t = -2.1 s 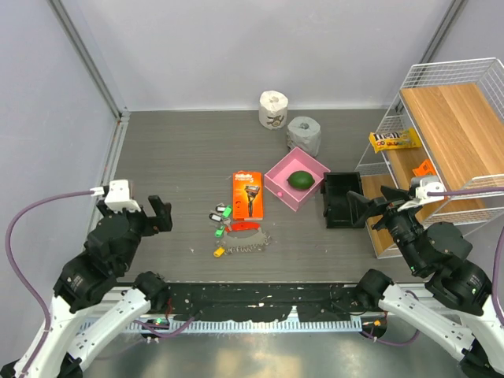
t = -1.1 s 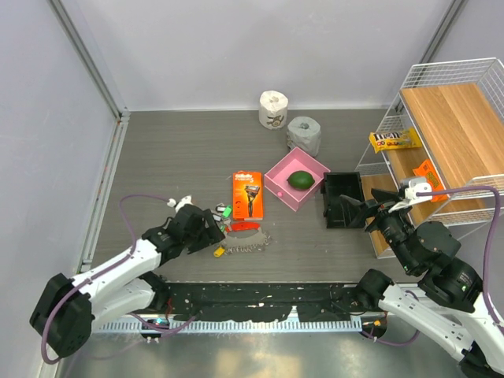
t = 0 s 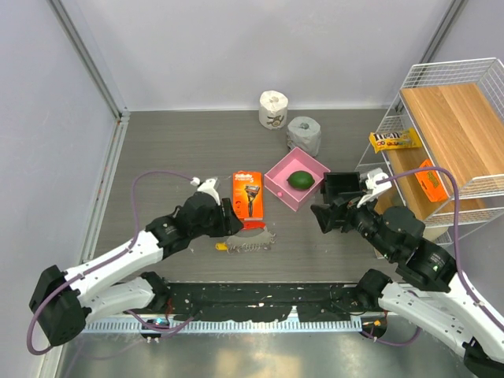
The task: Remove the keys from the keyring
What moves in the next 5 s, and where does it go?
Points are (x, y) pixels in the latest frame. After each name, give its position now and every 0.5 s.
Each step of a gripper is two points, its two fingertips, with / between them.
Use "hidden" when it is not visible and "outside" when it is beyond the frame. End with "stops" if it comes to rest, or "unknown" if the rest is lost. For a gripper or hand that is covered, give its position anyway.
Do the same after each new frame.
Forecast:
metal keyring holder with red handle: (250, 237) (250, 237) (250, 237) (250, 237) (253, 236) (253, 240) (250, 241) hidden (241, 246) (245, 244) (248, 240)
key with yellow tag: (221, 246) (221, 246) (221, 244) (221, 241) hidden hidden hidden hidden (237, 254) hidden hidden
robot's left gripper: (229, 225)/(241, 224) (222, 234)/(238, 244) (226, 236)/(234, 245) (232, 241)/(232, 242) (245, 240)/(245, 240) (245, 241)/(246, 241) (245, 239)/(245, 239) (238, 235)/(239, 236) (249, 237)/(249, 237) stops
robot's right gripper: (312, 206)/(338, 195) (310, 209)/(334, 196) (310, 210)/(333, 197) (311, 211)/(335, 197) (300, 215)/(322, 201) (273, 259)/(285, 236) (252, 261)/(263, 237) (241, 248)/(254, 229) (247, 249)/(263, 229) (244, 253)/(256, 233) (245, 241)/(246, 240)

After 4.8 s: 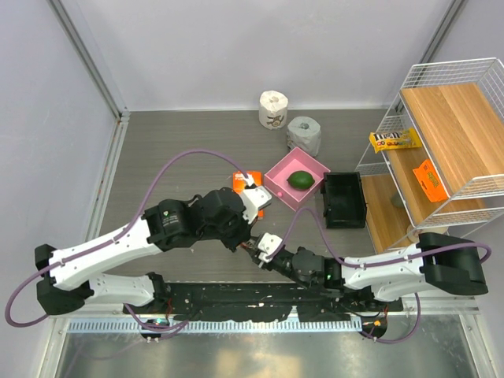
metal keyring holder with red handle: (247, 244) (250, 231) (259, 221) (253, 203) (251, 202) (250, 204) (250, 205) (250, 205) (253, 208) (242, 228) (240, 239)
key with yellow tag: hidden (247, 240) (255, 230) (238, 218) (240, 218) (241, 219) (240, 219) (239, 218) (236, 215) hidden hidden
robot's left gripper: (249, 236)/(249, 236) (222, 213)/(243, 231) (225, 222)/(241, 242) (234, 209)/(248, 234) (237, 202)/(252, 226) (238, 202)/(251, 224) (244, 207)/(249, 215) (246, 212)/(248, 215) (242, 213)/(243, 215) (237, 223)/(237, 224) (234, 228)/(235, 230)
robot's right gripper: (244, 245)/(249, 237) (254, 237)/(255, 235) (264, 226)/(266, 224) (255, 205)/(256, 203) (253, 204)/(254, 202) (254, 208)/(255, 205) (254, 209)/(255, 207) (254, 209)/(255, 206) (258, 209)/(259, 207) (257, 230)/(260, 221) (266, 241)/(274, 223)

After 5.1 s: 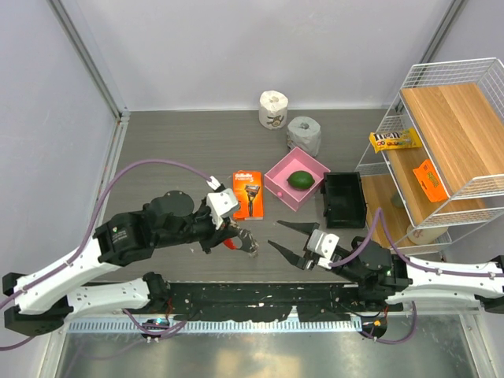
metal keyring holder with red handle: (240, 240) (246, 242) (250, 246) (250, 247) (249, 247) (245, 245) (248, 244) (246, 248) stops
robot's left gripper: (237, 230)/(237, 232) (243, 235)/(243, 236) (245, 240)/(245, 242) (246, 242)/(246, 243) (246, 240)/(246, 241) (244, 237)/(245, 239) stops
robot's right gripper: (268, 241)/(276, 223) (254, 241)/(257, 232) (249, 242)/(251, 234) (248, 243)/(249, 237) (246, 246)/(247, 240) (259, 247)/(260, 243) (267, 245)/(269, 236) (244, 247)/(246, 239) (244, 242)/(246, 234) (246, 242)/(247, 234) (243, 242)/(243, 239)

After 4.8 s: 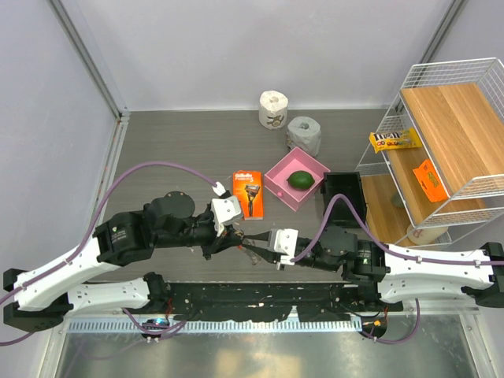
metal keyring holder with red handle: (247, 250) (244, 247) (248, 252) (246, 250) (247, 256) (247, 258) (242, 256) (243, 253) (257, 251) (261, 247) (245, 250)
key with yellow tag: (239, 234) (242, 237) (244, 241) (247, 241) (245, 240) (241, 240) (239, 240) (239, 239) (245, 235) (254, 236) (248, 236)
robot's left gripper: (242, 240)/(242, 241) (242, 244)/(242, 246) (245, 248)/(246, 249) (252, 252)/(252, 253) (247, 248)/(248, 249) (244, 249)/(244, 251) (243, 250)/(243, 251) (242, 248)/(243, 249) (247, 243)/(248, 244) (256, 245)/(257, 246) (251, 243)/(251, 244)
robot's right gripper: (243, 243)/(244, 237) (244, 243)/(244, 243) (248, 249)/(248, 249) (259, 253)/(259, 252) (257, 254)/(259, 238) (250, 246)/(253, 234) (244, 246)/(244, 241) (248, 236)/(248, 236) (259, 237)/(259, 237) (264, 238)/(266, 235) (262, 239)/(266, 228)

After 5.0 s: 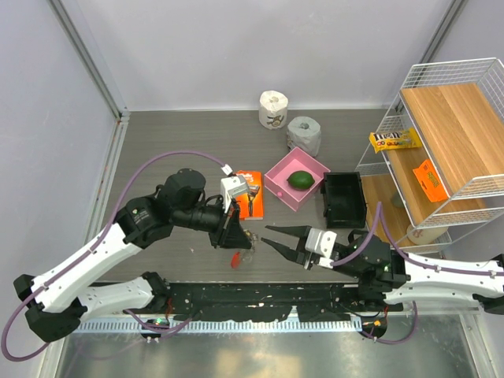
metal keyring holder with red handle: (244, 250) (240, 252) (246, 253) (250, 245) (263, 237) (263, 249) (258, 251) (256, 249) (251, 257) (250, 260) (254, 257)
robot's left gripper: (250, 243)/(251, 244) (248, 244)/(248, 245) (245, 245)/(246, 246) (246, 244)/(246, 245) (255, 244)/(255, 245) (264, 251)/(264, 251) (260, 246)/(261, 247) (256, 245)/(257, 246) (253, 248)/(253, 249) (252, 251)/(253, 252) (254, 254)/(254, 255)
robot's right gripper: (261, 238)/(265, 228) (252, 241)/(254, 232) (247, 240)/(248, 235) (254, 233)/(254, 233) (264, 231)/(264, 231) (271, 225)/(271, 225) (275, 227)/(278, 221) (262, 248)/(267, 232) (253, 250)/(257, 237) (254, 249)/(256, 239) (257, 244)/(260, 233)

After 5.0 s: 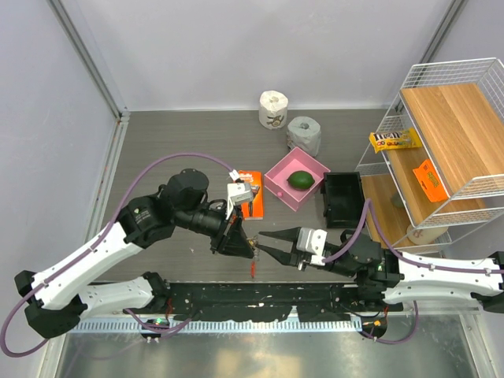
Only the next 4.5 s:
metal keyring holder with red handle: (254, 257) (254, 255) (262, 252) (265, 252) (272, 240) (281, 231) (280, 221) (266, 210) (254, 214) (254, 214)
key with yellow tag: (251, 243) (250, 243) (251, 241) (260, 244) (257, 239) hidden hidden hidden (207, 211) (207, 211)
robot's left gripper: (254, 254)/(254, 255) (253, 254)/(253, 255) (253, 251)/(253, 252) (262, 254)/(262, 255) (261, 249)/(261, 250) (213, 215)/(215, 216) (195, 198)/(221, 200) (184, 206)/(210, 206) (163, 206)/(191, 202) (98, 200)/(132, 191)
robot's right gripper: (256, 244)/(259, 233) (254, 243)/(255, 240) (264, 237)/(264, 237) (265, 236)/(265, 236) (276, 223)/(276, 223) (293, 213)/(293, 213) (289, 212)/(289, 212) (272, 188)/(272, 188) (267, 157)/(297, 147) (385, 165)/(419, 162)

